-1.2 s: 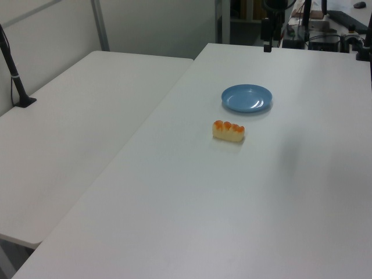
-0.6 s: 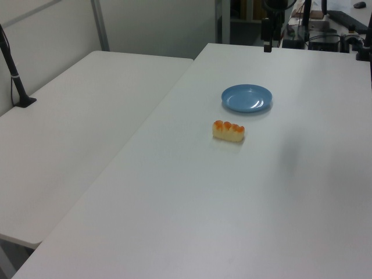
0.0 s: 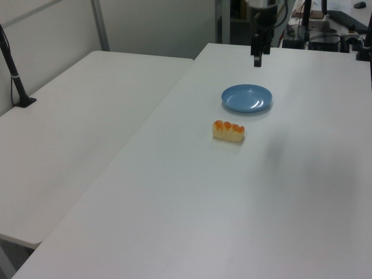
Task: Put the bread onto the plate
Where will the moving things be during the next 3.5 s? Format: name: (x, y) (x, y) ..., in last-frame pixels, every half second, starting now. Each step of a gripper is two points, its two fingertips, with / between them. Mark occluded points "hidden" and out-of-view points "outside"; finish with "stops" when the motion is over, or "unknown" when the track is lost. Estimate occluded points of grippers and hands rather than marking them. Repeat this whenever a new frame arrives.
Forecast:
bread loaf: (228, 131) (228, 131) (228, 132) (228, 132) (232, 112) (243, 90) (244, 91) (245, 97)
gripper: (266, 55)/(258, 66) (243, 97)/(236, 110) (233, 120)/(226, 135) (232, 130)/(228, 138) (233, 115)/(231, 121) (248, 85)/(248, 90) (246, 90)/(246, 98) (246, 86)/(247, 97)

